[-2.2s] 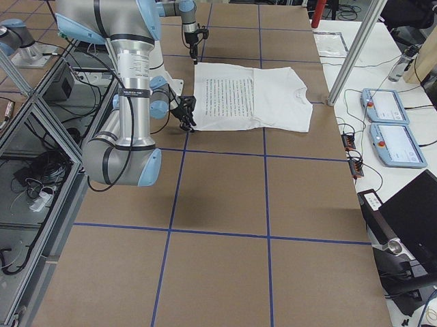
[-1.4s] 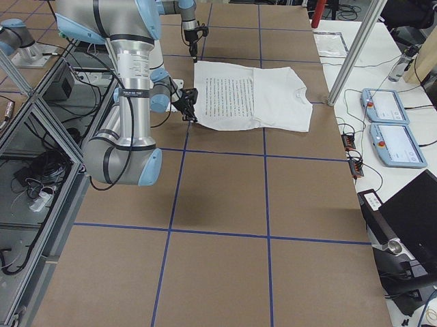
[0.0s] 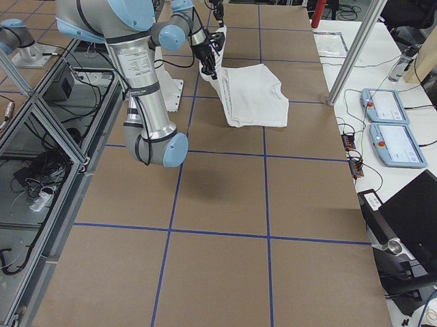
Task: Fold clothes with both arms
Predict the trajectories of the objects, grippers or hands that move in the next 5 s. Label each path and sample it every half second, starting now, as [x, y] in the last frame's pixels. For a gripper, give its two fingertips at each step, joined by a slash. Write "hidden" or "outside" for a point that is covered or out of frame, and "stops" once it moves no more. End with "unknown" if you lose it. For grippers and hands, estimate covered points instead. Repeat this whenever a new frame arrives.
white printed T-shirt: [249, 92] [254, 93] stops
robot's left gripper: [223, 28]/[223, 28] [250, 30]/[249, 30] [265, 47]/[265, 47] [268, 58]/[268, 58] [267, 63]/[267, 64] [261, 54]/[259, 60] [238, 57]/[235, 63] [228, 64]/[226, 71] [226, 68]/[225, 72] [226, 69]/[226, 72] [229, 68]/[228, 68]
robot's right gripper: [216, 79]/[216, 80] [247, 86]/[247, 86] [271, 95]/[271, 95] [281, 107]/[281, 107] [279, 115]/[279, 115] [278, 103]/[278, 112] [275, 100]/[274, 111] stops

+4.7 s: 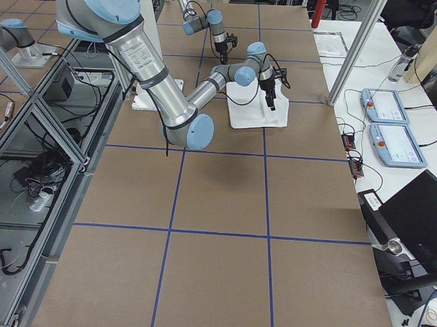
white printed T-shirt: [257, 97] [256, 93] [263, 83] [270, 76] [273, 77] [274, 77] [274, 77] [274, 77] [274, 77] [274, 76] [268, 84]
robot's left gripper: [227, 70]/[227, 70] [233, 64]/[233, 64] [262, 48]/[262, 48] [291, 50]/[291, 50] [294, 47]/[292, 53] [289, 40]/[285, 48] stops
robot's right gripper: [274, 99]/[274, 110] [274, 99]/[273, 110] [272, 98]/[272, 109] [271, 96]/[270, 107] [267, 89]/[265, 100] [272, 84]/[268, 94] [273, 89]/[270, 97] [272, 91]/[269, 99] [270, 93]/[268, 99] [269, 95]/[269, 95] [264, 92]/[264, 92]

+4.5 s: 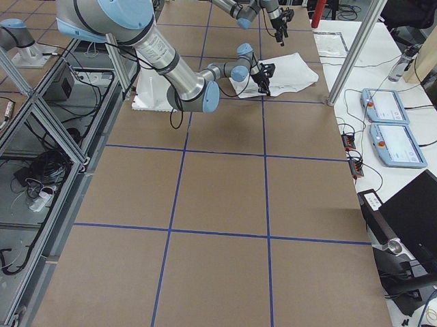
white printed T-shirt: [274, 76] [268, 84] [262, 92] [256, 99] [255, 100] stops
robot's right gripper: [269, 95]/[269, 95] [264, 92]/[264, 93] [247, 105]/[247, 105] [240, 110]/[240, 111] [241, 106]/[239, 111] [245, 95]/[244, 104] [243, 99]/[243, 107] [240, 103]/[240, 110] [240, 108]/[241, 112] [234, 124]/[237, 128] [233, 116]/[235, 122]

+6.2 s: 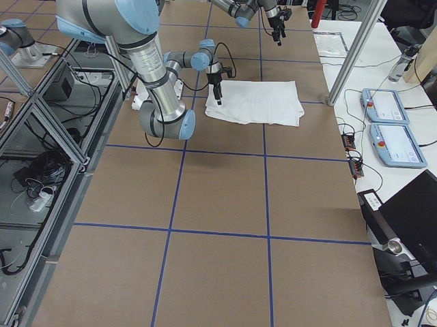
robot's left gripper: [284, 39]/[280, 47] [284, 39]/[280, 47] [284, 39]/[280, 47] [282, 39]/[278, 46] [268, 37]/[264, 42] [242, 49]/[240, 53] [224, 66]/[225, 70] [216, 75]/[217, 79] [216, 76]/[216, 81] [213, 78]/[214, 84] [213, 79]/[213, 85]
robot's right gripper: [221, 98]/[220, 105] [217, 103]/[216, 109] [211, 113]/[210, 117] [208, 109]/[207, 115] [213, 93]/[213, 103] [213, 98]/[211, 112] [216, 104]/[211, 119] stops

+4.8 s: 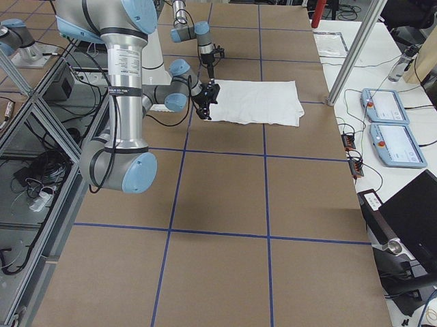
robot's right gripper: [216, 105]/[211, 119] [216, 105]/[210, 119] [216, 105]/[210, 119] [216, 105]/[210, 119] [213, 105]/[206, 118] [213, 101]/[203, 112] [212, 104]/[202, 114] [212, 105]/[202, 114] [212, 106]/[203, 114] [213, 106]/[205, 113] [213, 108]/[210, 111]

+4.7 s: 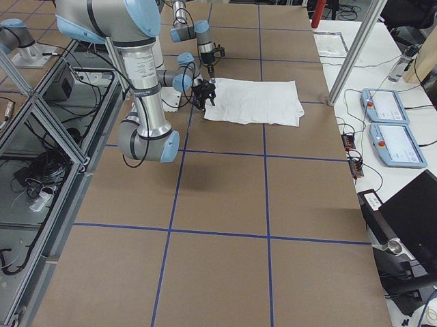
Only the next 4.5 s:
white printed T-shirt: [253, 102] [252, 101] [249, 100] [235, 97] [229, 96] [234, 98] [236, 98] stops
robot's left gripper: [214, 84]/[214, 84] [214, 84]/[214, 84] [209, 71]/[209, 72] [200, 48]/[200, 48] [215, 53]/[215, 53] [238, 62]/[238, 62] [253, 73]/[253, 73] [256, 78]/[256, 78] [263, 66]/[261, 72] [266, 60]/[263, 67]
robot's right gripper: [214, 106]/[207, 113] [212, 109]/[212, 109] [205, 95]/[205, 96] [198, 81]/[198, 81] [211, 81]/[211, 82] [236, 88]/[236, 88] [249, 97]/[249, 97] [252, 101]/[252, 102] [255, 93]/[251, 99] [251, 90]/[244, 100]

